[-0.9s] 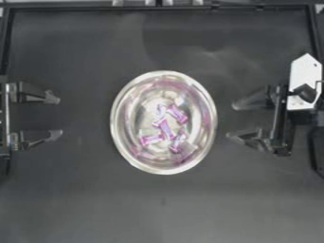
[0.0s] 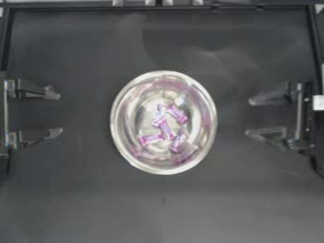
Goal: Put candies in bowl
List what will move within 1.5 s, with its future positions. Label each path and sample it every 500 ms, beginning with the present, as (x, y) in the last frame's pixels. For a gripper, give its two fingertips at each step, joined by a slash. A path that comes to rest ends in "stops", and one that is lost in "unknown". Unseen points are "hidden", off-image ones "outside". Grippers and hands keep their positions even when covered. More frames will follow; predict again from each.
left gripper: (60, 96)/(62, 130) (55, 96)/(57, 129) (53, 95)/(56, 129) (49, 96)/(51, 130)
right gripper: (250, 102)/(246, 132) (260, 96)/(255, 127) (272, 92)/(268, 123) (276, 90)/(272, 121)

